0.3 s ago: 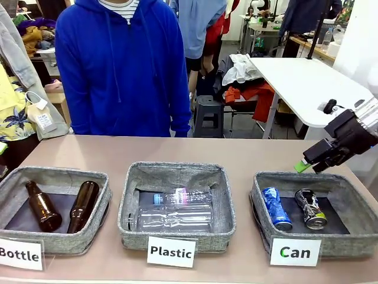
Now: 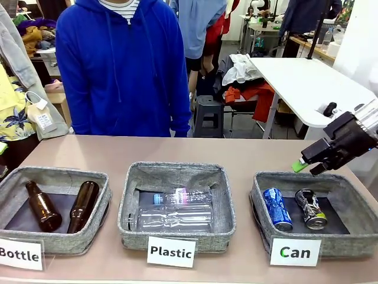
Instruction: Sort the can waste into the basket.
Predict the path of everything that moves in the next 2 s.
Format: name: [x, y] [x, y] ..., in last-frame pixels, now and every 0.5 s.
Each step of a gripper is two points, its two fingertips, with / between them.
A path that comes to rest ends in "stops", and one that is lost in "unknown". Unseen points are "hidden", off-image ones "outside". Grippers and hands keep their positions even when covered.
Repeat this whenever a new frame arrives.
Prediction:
robot's right gripper: [311, 175]/[293, 169] [311, 163]/[311, 142] [318, 167]/[322, 145] stops

